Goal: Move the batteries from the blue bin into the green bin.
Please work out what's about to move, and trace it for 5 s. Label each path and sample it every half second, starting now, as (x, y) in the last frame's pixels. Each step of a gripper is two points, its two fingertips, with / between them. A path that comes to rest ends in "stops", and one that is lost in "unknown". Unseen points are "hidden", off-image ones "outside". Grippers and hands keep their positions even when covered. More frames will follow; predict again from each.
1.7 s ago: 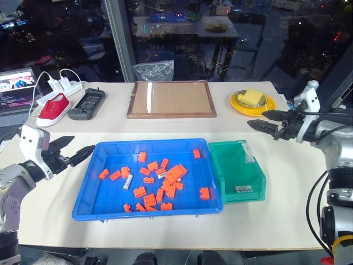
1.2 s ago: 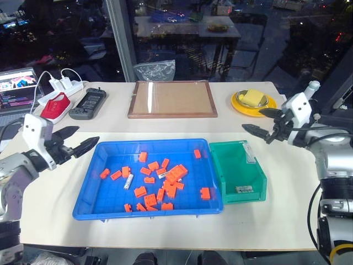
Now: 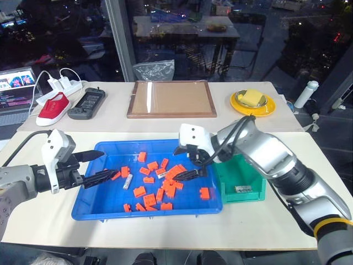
white battery: (176, 175) (176, 175) (176, 175) (176, 174) (176, 172) (176, 172) (176, 172) (198, 164) (220, 155) (236, 151) (241, 181)
large orange brick: (176, 173) (180, 171) (184, 168) (189, 160) (187, 155) stops
left gripper: (104, 153)/(119, 171) (111, 149)/(125, 169) (118, 146)/(131, 167) (125, 144)/(137, 166) (131, 145)/(141, 167) (131, 144)/(141, 166) (132, 137)/(143, 160) (139, 138)/(149, 160) (146, 138)/(154, 160) (152, 138)/(159, 161) (141, 141)/(150, 163)
right gripper: (173, 153)/(173, 178) (176, 156)/(175, 176) (179, 160)/(178, 173) (189, 146)/(184, 159) (188, 137)/(180, 155) (174, 147)/(171, 170) (168, 151)/(168, 178) (193, 150)/(192, 168) (219, 149)/(217, 159) (238, 151)/(235, 155) (231, 140)/(223, 155)

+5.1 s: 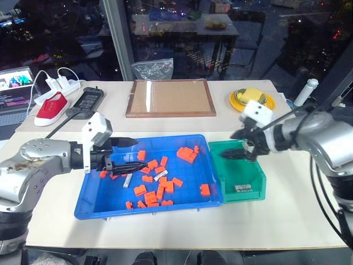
white battery: (161, 176) (161, 176) (161, 176) (161, 176) (161, 176) (163, 176) (165, 172) (166, 167) (200, 151) (235, 151) (230, 166)
small orange brick: (178, 182) (178, 182) (178, 182) (178, 182) (178, 182) (178, 182) (183, 183) (190, 184) stops
small orange brick: (169, 187) (169, 187) (169, 187) (169, 187) (170, 187) (172, 189) (175, 192) (179, 194) stops
small orange brick: (163, 182) (163, 182) (163, 182) (163, 182) (163, 183) (165, 185) (171, 186) (178, 186) stops
left gripper: (138, 142)/(148, 164) (116, 149)/(129, 169) (118, 149)/(129, 170) (119, 150)/(130, 171) (121, 150)/(131, 172) (123, 151)/(133, 173) (124, 150)/(134, 173) (124, 150)/(135, 172) (132, 141)/(142, 163) (141, 136)/(149, 158) (135, 141)/(143, 162)
right gripper: (230, 137)/(221, 155) (176, 163)/(174, 187) (169, 166)/(166, 187) (161, 169)/(157, 188) (157, 172)/(153, 186) (161, 171)/(157, 181) (164, 168)/(161, 175) (167, 165)/(165, 170) (203, 149)/(200, 154) (237, 149)/(235, 154) (236, 143)/(232, 159)

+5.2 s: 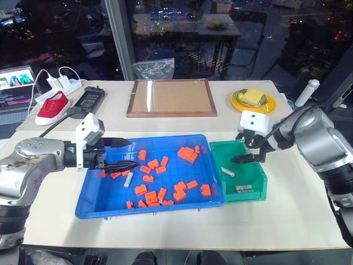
white battery: (228, 172) (225, 173) (225, 173) hidden hidden (219, 171) hidden hidden hidden hidden (224, 172)
white battery: (128, 180) (126, 181) (126, 181) (125, 181) (123, 181) (121, 182) (121, 182) (121, 182) (121, 182) (121, 182) (124, 181)
large orange brick: (187, 155) (184, 155) (184, 155) (184, 155) hidden hidden hidden (180, 155) (180, 155) (180, 155) (184, 155)
left gripper: (132, 142)/(140, 163) (81, 149)/(94, 166) (63, 166)/(80, 184) (48, 168)/(67, 187) (50, 167)/(70, 187) (52, 166)/(72, 186) (46, 172)/(67, 190) (24, 175)/(51, 188) (22, 178)/(50, 191) (25, 181)/(54, 194) (66, 153)/(87, 168)
right gripper: (236, 138)/(231, 160) (180, 135)/(180, 160) (161, 144)/(163, 168) (121, 160)/(120, 185) (129, 165)/(126, 185) (131, 169)/(129, 185) (116, 168)/(116, 192) (123, 167)/(122, 183) (123, 165)/(126, 183) (115, 160)/(124, 184) (180, 107)/(182, 129)

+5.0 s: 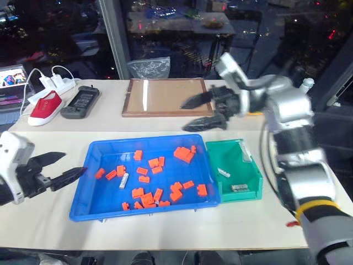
white battery: (124, 181) (122, 182) (125, 181) (125, 181) (133, 178) (161, 167) (173, 168) (183, 172) stops
left gripper: (66, 153)/(87, 168) (103, 173)/(122, 173) (114, 178)/(135, 180) (124, 181)/(136, 182) (133, 178)/(136, 181) (160, 166)/(162, 169) (168, 150)/(173, 159) (175, 131)/(181, 147) (125, 120)/(133, 142) (109, 129)/(119, 152) (109, 141)/(121, 164)
right gripper: (180, 107)/(182, 129) (195, 119)/(194, 140) (195, 116)/(192, 137) (197, 113)/(192, 134) (201, 111)/(195, 132) (206, 116)/(201, 136) (216, 120)/(209, 140) (223, 123)/(216, 142) (221, 137)/(217, 158) (196, 148)/(196, 171) (186, 161)/(186, 180)

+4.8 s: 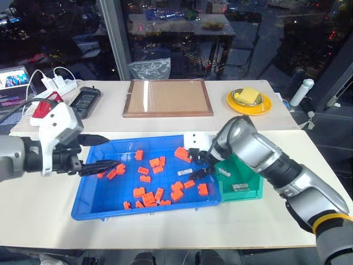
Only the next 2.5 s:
white battery: (185, 172) (184, 172) (178, 172) (226, 134) (231, 160) (234, 166)
left gripper: (110, 140)/(121, 162) (108, 143)/(121, 166) (115, 136)/(126, 161) (148, 124)/(156, 148) (157, 121)/(164, 145) (154, 114)/(163, 137)
right gripper: (189, 157)/(188, 178) (183, 168)/(184, 182) (180, 168)/(179, 174) (228, 131)/(226, 137) (233, 158)/(230, 163) (237, 137)/(231, 156)

